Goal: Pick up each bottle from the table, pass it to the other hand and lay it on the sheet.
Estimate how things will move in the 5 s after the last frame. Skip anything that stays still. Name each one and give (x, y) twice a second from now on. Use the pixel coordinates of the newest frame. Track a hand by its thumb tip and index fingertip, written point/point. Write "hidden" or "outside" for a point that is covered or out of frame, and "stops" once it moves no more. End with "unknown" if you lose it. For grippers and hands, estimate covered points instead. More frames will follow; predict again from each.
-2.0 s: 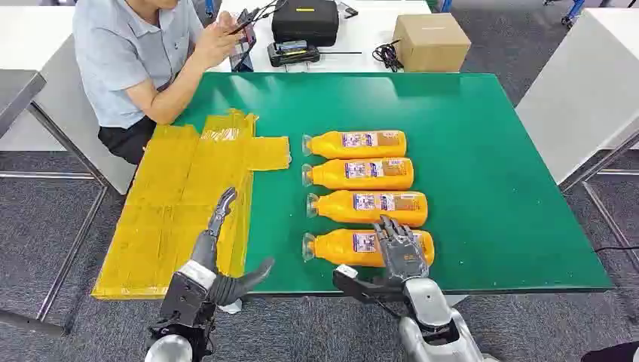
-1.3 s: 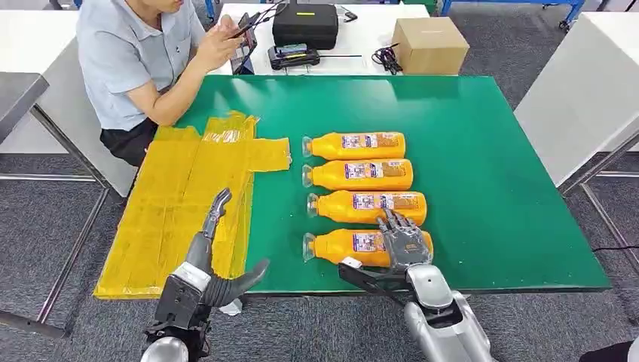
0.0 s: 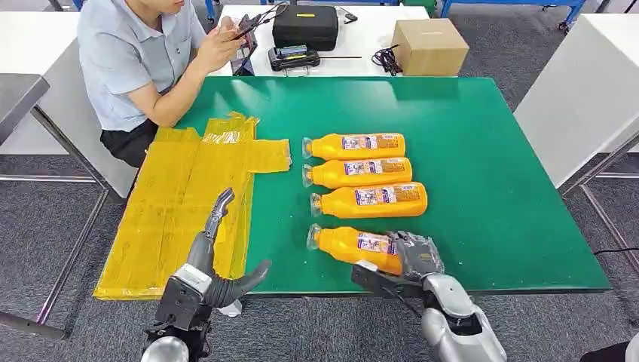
orange detergent bottle: (367, 250) (360, 246) (326, 217) (284, 218) (270, 220) (273, 222) (272, 221) (267, 207) (241, 194) (222, 195) (216, 205)
left robot hand: (270, 262)/(232, 189) (274, 262)/(242, 202) (296, 279)/(283, 225) (294, 261)/(263, 219) (292, 247)/(247, 214) (290, 248)/(252, 216) (291, 241)/(253, 212) (286, 229)/(243, 195) (261, 218)/(240, 172) (244, 217)/(238, 167) (242, 223)/(236, 179)
right robot hand: (373, 271)/(388, 234) (368, 279)/(383, 237) (332, 255)/(365, 217) (306, 260)/(317, 212) (291, 263)/(300, 214) (290, 264)/(301, 218) (290, 267)/(304, 220) (290, 280)/(302, 218) (286, 283)/(298, 217) (282, 281)/(294, 216) (281, 280)/(292, 215)

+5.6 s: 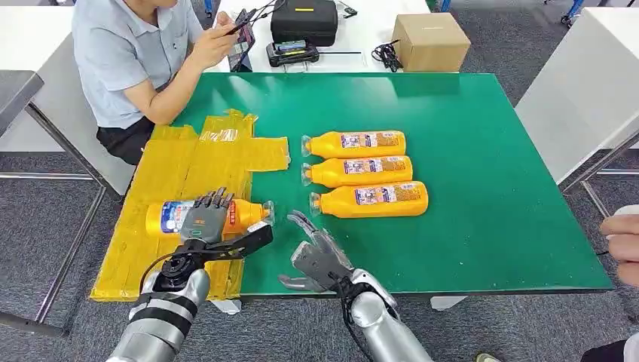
orange detergent bottle: (209, 217) (209, 216) (209, 216) (209, 215) (209, 215) (209, 215) (209, 215) (209, 215) (209, 215) (195, 131) (194, 128)
orange detergent bottle: (369, 200) (369, 200) (369, 200) (369, 200) (369, 200) (373, 202) (377, 210) (379, 226) (381, 241) stops
left robot hand: (240, 230)/(233, 194) (241, 231)/(232, 188) (242, 231)/(231, 181) (243, 233)/(227, 176) (244, 238)/(208, 174) (254, 246)/(210, 175) (263, 253)/(220, 178) (264, 255)/(222, 181) (266, 258)/(225, 183) (267, 263)/(228, 188) (269, 262)/(231, 186)
right robot hand: (280, 278)/(290, 214) (282, 275)/(296, 209) (285, 272)/(302, 204) (298, 266)/(317, 198) (350, 248)/(369, 185) (376, 242)/(391, 183) (378, 248)/(392, 191) (373, 260)/(387, 203) (367, 272)/(382, 215) (371, 266)/(393, 213) (383, 265)/(401, 217)
human hand on the left: (226, 26)/(237, 27) (225, 25)/(236, 26) (224, 25)/(234, 26) (225, 26)/(235, 27) (229, 34)/(240, 39) (276, 115)/(291, 123) (307, 193)/(322, 205) (270, 195)/(281, 211) (234, 196)/(240, 218) (213, 120)/(219, 128) (209, 92)/(217, 99)
human hand on the right: (224, 12)/(238, 31) (223, 12)/(237, 31) (222, 12)/(237, 30) (222, 12)/(237, 30) (223, 12)/(239, 30) (230, 19)/(243, 37) (235, 26)/(246, 44) (233, 28)/(244, 46) (232, 29)/(243, 48) (220, 22)/(231, 41) (215, 21)/(226, 40)

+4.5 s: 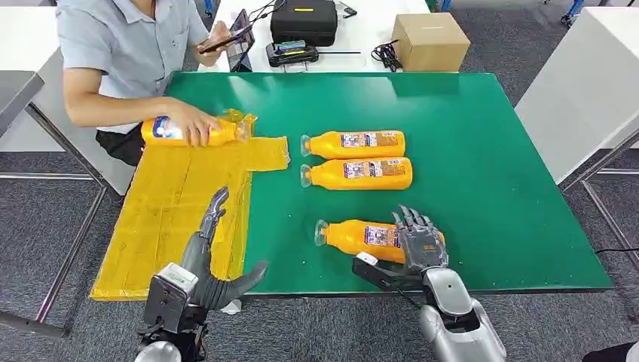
orange detergent bottle: (381, 241) (384, 237) (387, 233) (389, 229) (329, 219) (268, 210) (257, 217) (256, 224) (256, 223) (258, 219) (260, 215)
left robot hand: (267, 263)/(228, 188) (269, 262)/(231, 186) (272, 260)/(235, 185) (275, 259)/(239, 183) (287, 269)/(260, 208) (299, 279)/(281, 234) (286, 252)/(252, 222) (275, 246)/(236, 218) (274, 244)/(240, 211) (274, 240)/(244, 200) (274, 237)/(249, 189)
right robot hand: (371, 266)/(393, 213) (383, 265)/(401, 217) (395, 263)/(408, 221) (407, 262)/(415, 225) (352, 257)/(359, 213) (298, 252)/(304, 201) (292, 261)/(296, 210) (284, 267)/(294, 218) (281, 272)/(290, 222) (283, 283)/(290, 227) (285, 294)/(290, 232)
human hand on the left: (213, 120)/(219, 128) (209, 92)/(217, 99) (205, 65)/(215, 71) (202, 37)/(213, 42) (208, 30)/(219, 34) (214, 22)/(225, 27) (223, 20)/(235, 22) stops
human hand on the right: (220, 22)/(231, 41) (215, 21)/(226, 40) (211, 21)/(221, 39) (207, 20)/(217, 38) (211, 15)/(221, 34) (215, 11)/(226, 29) (221, 12)/(235, 28) stops

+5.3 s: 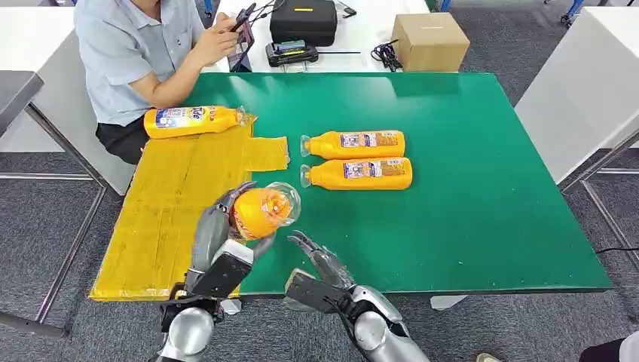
orange detergent bottle: (262, 213) (213, 204) (204, 220) (206, 217) (206, 220) (207, 222) (207, 222) (207, 222) (207, 222) (203, 205) (197, 176)
orange detergent bottle: (357, 174) (357, 174) (357, 174) (357, 174) (357, 174) (357, 174) (357, 174) (362, 206) (365, 231) stops
left robot hand: (274, 235)/(252, 183) (243, 224)/(240, 173) (237, 238)/(233, 195) (238, 236)/(227, 197) (241, 238)/(235, 194) (249, 241)/(247, 189) (259, 244)/(248, 182) (253, 244)/(222, 178) (247, 244)/(208, 175) (250, 245)/(211, 175) (256, 246)/(220, 174)
right robot hand: (286, 300)/(290, 235) (283, 297)/(287, 232) (282, 291)/(286, 225) (281, 292)/(285, 228) (282, 293)/(286, 228) (284, 292)/(289, 226) (296, 284)/(308, 215) (340, 267)/(359, 203) (374, 265)/(386, 208) (378, 267)/(387, 213) (372, 264)/(383, 210)
human hand on the left: (226, 22)/(237, 23) (225, 22)/(236, 23) (227, 22)/(239, 23) (229, 22)/(240, 24) (229, 23)/(240, 24) (238, 30)/(249, 33) (285, 102)/(293, 111) (320, 196)/(325, 209) (312, 208)/(317, 226) (282, 182)/(288, 202) (243, 151)/(250, 168)
human hand on the right: (223, 13)/(238, 30) (222, 13)/(238, 30) (225, 11)/(240, 29) (227, 10)/(242, 28) (227, 10)/(242, 28) (229, 9)/(244, 27) (234, 11)/(248, 30) (237, 21)/(250, 42) (238, 27)/(250, 47) (234, 25)/(246, 45) (227, 20)/(240, 41)
bystander's human hand: outside outside (634, 239)/(623, 248) (620, 239)/(606, 249) outside outside outside outside outside outside outside

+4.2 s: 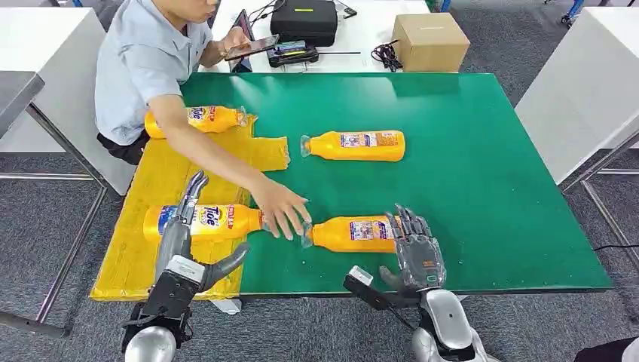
orange detergent bottle: (207, 222) (201, 194) (194, 165) (191, 148) stops
orange detergent bottle: (365, 233) (365, 233) (365, 234) (365, 234) (365, 232) (365, 228) (365, 217) (361, 210) (331, 214) (300, 218) (270, 222)
left robot hand: (247, 245)/(206, 175) (253, 246)/(215, 174) (259, 247)/(224, 173) (263, 249)/(230, 175) (264, 253)/(230, 179) (265, 250)/(233, 175) (267, 248)/(235, 174) (266, 241)/(229, 167) (272, 243)/(235, 184) (279, 244)/(241, 201) (286, 246)/(247, 218)
right robot hand: (381, 268)/(388, 214) (375, 266)/(385, 212) (369, 263)/(382, 209) (366, 260)/(382, 206) (368, 256)/(384, 202) (370, 249)/(382, 200) (374, 240)/(383, 203) (375, 233)/(384, 198) (348, 242)/(356, 203) (321, 251)/(328, 209) (295, 260)/(300, 214)
human hand on the left: (306, 201)/(310, 222) (267, 170)/(273, 188) (228, 139)/(235, 154) (213, 88)/(223, 98) (231, 23)/(245, 27) (237, 24)/(250, 30) stops
human hand on the right: (239, 28)/(251, 48) (231, 23)/(244, 44) (224, 18)/(237, 40) (221, 13)/(235, 34) (225, 10)/(240, 28) (229, 12)/(244, 29) (230, 15)/(245, 31) (228, 17)/(243, 34) (228, 15)/(243, 32) stops

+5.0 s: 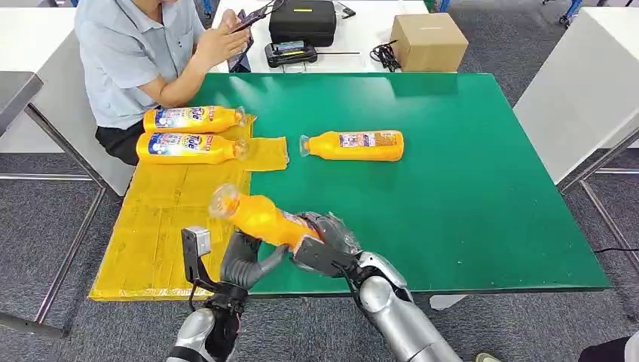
orange detergent bottle: (270, 222) (266, 220) (263, 218) (251, 212) (235, 205) (222, 211) (209, 217) (203, 218) (203, 216) (203, 213) (196, 197)
orange detergent bottle: (354, 145) (354, 145) (354, 145) (354, 145) (354, 145) (354, 145) (354, 145) (355, 162) (357, 191) (358, 219) (359, 229)
left robot hand: (286, 246)/(247, 218) (285, 242)/(245, 216) (284, 239)/(243, 214) (271, 233)/(243, 201) (250, 226)/(245, 180) (242, 230)/(237, 185) (235, 234)/(229, 189) (227, 235)/(210, 188) (220, 233)/(184, 184) (213, 231)/(158, 180) (221, 235)/(165, 181)
right robot hand: (295, 260)/(300, 214) (289, 265)/(294, 213) (283, 270)/(288, 212) (282, 278)/(286, 216) (284, 287)/(286, 225) (284, 286)/(285, 224) (285, 285)/(285, 223) (293, 282)/(297, 217) (305, 276)/(318, 207) (316, 270)/(339, 197) (345, 267)/(366, 202)
human hand on the left: (235, 28)/(249, 31) (235, 27)/(249, 31) (235, 26)/(249, 30) (234, 27)/(249, 31) (234, 28)/(249, 32) (247, 40)/(259, 47) (261, 53)/(269, 63) (279, 94)/(282, 107) (299, 153)/(296, 169) (318, 213)/(310, 232) (272, 192)/(269, 209)
human hand on the right: (229, 10)/(245, 28) (228, 10)/(244, 28) (228, 10)/(244, 28) (228, 10)/(244, 28) (229, 10)/(245, 28) (229, 10)/(245, 28) (230, 10)/(245, 29) (233, 12)/(248, 31) (237, 15)/(251, 35) (241, 18)/(255, 39) (234, 18)/(248, 39)

